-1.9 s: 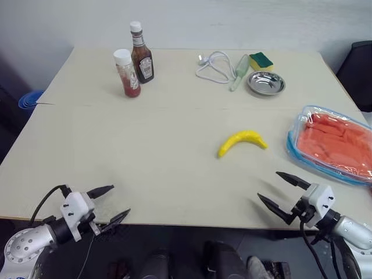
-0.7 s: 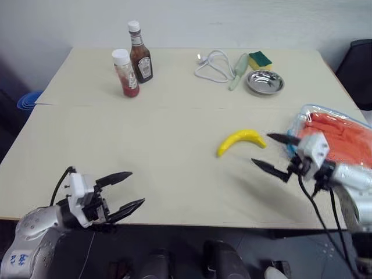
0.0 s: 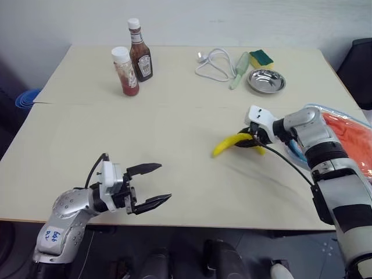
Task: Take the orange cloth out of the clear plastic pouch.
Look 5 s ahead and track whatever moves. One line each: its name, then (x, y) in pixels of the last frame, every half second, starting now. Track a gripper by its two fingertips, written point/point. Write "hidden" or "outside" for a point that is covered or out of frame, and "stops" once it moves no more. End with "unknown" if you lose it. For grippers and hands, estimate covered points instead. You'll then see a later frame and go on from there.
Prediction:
yellow banana: (239, 142) hidden hidden hidden (365, 170) (370, 199) hidden hidden (346, 161) (345, 169) hidden
clear plastic pouch with blue trim: (335, 145) (338, 146) (338, 146) (337, 145) (328, 142) (335, 143) (335, 142) (330, 140) (327, 137) (329, 137) (340, 133)
orange cloth: (338, 144) (341, 145) (341, 145) (340, 144) (330, 142) (338, 142) (338, 141) (333, 139) (330, 135) (332, 135) (343, 131)
left gripper: (162, 165)/(172, 194) (173, 168)/(183, 196) (182, 169)/(192, 198) (183, 164)/(196, 191) (183, 163)/(196, 189) (183, 159)/(197, 185) (181, 160)/(195, 186) (179, 161)/(194, 186) (179, 160)/(193, 186) (181, 163)/(195, 190) (197, 170)/(205, 204)
right gripper: (238, 133)/(234, 145) outside outside outside outside outside outside outside (356, 148)/(341, 158) (353, 156)/(334, 166) outside

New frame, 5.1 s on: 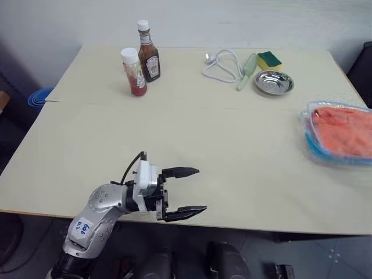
yellow banana: hidden hidden (330, 141) (296, 131) (284, 101) (283, 107) (282, 115) (284, 117) (289, 120) stops
clear plastic pouch with blue trim: (342, 133) (337, 131) (343, 134) (342, 134) (341, 133) (338, 130) (332, 127) (333, 126) (344, 151) (289, 145) (234, 139)
orange cloth: (345, 131) (339, 129) (345, 133) (344, 132) (343, 131) (339, 129) (333, 125) (335, 124) (347, 148) (292, 144) (236, 140)
left gripper: (200, 171)/(208, 207) (195, 167)/(206, 200) (193, 163)/(205, 195) (190, 158)/(203, 189) (190, 157)/(203, 186) (190, 158)/(202, 188) (192, 162)/(201, 195) (202, 167)/(207, 205) (178, 165)/(189, 195) (170, 168)/(181, 196) (161, 171)/(173, 197)
right gripper: outside outside (327, 138)/(317, 135) (291, 127)/(283, 124) (290, 101)/(285, 99) (325, 128)/(314, 130) (353, 156)/(338, 162) (334, 146)/(330, 153) (355, 175)/(350, 180) (289, 167)/(285, 172) (222, 160)/(220, 165)

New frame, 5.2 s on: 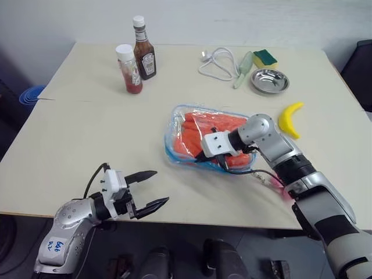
clear plastic pouch with blue trim: (212, 137) (215, 136) (219, 137) (218, 137) (223, 140) (221, 137) (219, 135) (216, 134) (218, 133) (231, 135) (232, 137)
orange cloth: (214, 138) (218, 136) (222, 136) (220, 136) (225, 140) (223, 138) (222, 136) (219, 134) (221, 133) (233, 136) (234, 137)
pink plush keychain toy: (295, 181) (296, 180) (300, 180) (285, 182) (239, 189) (216, 187) (213, 186) (211, 184) (199, 173) (156, 137) (151, 135)
left gripper: (158, 172)/(170, 198) (166, 169)/(177, 196) (178, 171)/(185, 204) (180, 170)/(187, 203) (169, 170)/(178, 199) (168, 171)/(176, 200) (179, 168)/(187, 194) (199, 168)/(204, 183) (192, 170)/(193, 172) (151, 136)/(152, 138) (132, 131)/(138, 137)
right gripper: (195, 157)/(194, 162) (211, 148)/(211, 157) (271, 135)/(266, 156) (294, 171)/(286, 183) (247, 181)/(241, 188) (234, 172)/(232, 190) (241, 159)/(243, 187) (234, 155)/(237, 173) (239, 164)/(242, 167) (255, 167)/(259, 170) (265, 164)/(267, 179)

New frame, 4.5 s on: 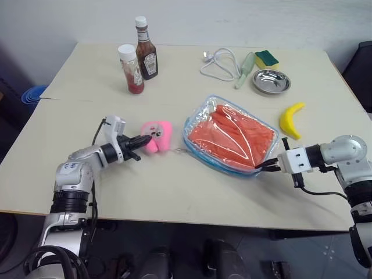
yellow banana: (288, 120) (288, 120) (291, 121) (294, 122) (297, 123) (298, 123) (299, 124) (296, 123) (296, 123) (294, 122) (291, 121)
clear plastic pouch with blue trim: (231, 135) (232, 137) (234, 139) (238, 139) (241, 139) (243, 139) (246, 138) (244, 138) (244, 138) (239, 142) (237, 143)
orange cloth: (233, 136) (234, 137) (237, 139) (240, 139) (243, 139) (245, 139) (247, 139) (246, 138) (246, 138) (241, 140) (237, 139)
pink plush keychain toy: (156, 137) (151, 135) (145, 142) (149, 144) (151, 145) (153, 145) (155, 145) (154, 144) (155, 144) (157, 145) (160, 147)
left gripper: (151, 136)/(152, 138) (132, 131)/(138, 137) (127, 124)/(135, 136) (177, 135)/(179, 146) (207, 140)/(205, 152) (205, 136)/(203, 152) (203, 132)/(202, 151) (210, 136)/(210, 147) (215, 140)/(214, 143) (214, 138)/(214, 140) (221, 144)/(221, 146)
right gripper: (255, 167)/(259, 170) (265, 164)/(267, 179) (278, 161)/(276, 190) (272, 166)/(261, 193) (269, 169)/(251, 194) (271, 167)/(251, 191) (273, 166)/(251, 189) (272, 168)/(250, 191) (265, 170)/(244, 193) (240, 168)/(222, 189) (238, 149)/(219, 164)

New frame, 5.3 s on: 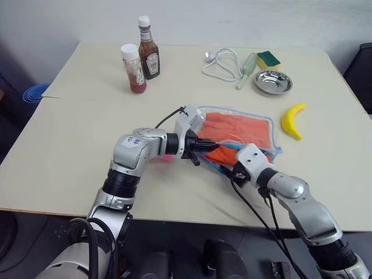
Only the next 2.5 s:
clear plastic pouch with blue trim: (234, 142) (230, 140) (225, 137) (225, 135) (221, 134) (216, 132)
orange cloth: (235, 138) (228, 135) (226, 155) (248, 175) (295, 171) (342, 166)
left gripper: (220, 144)/(220, 146) (217, 148)/(217, 150) (211, 133)/(211, 135) (201, 130)/(202, 134) (195, 135)/(200, 141) (188, 139)/(197, 148)
right gripper: (231, 149)/(219, 164) (220, 146)/(216, 151) (232, 163)/(228, 170) (269, 181)/(261, 193) (316, 176)/(304, 191) (363, 170)/(348, 189)

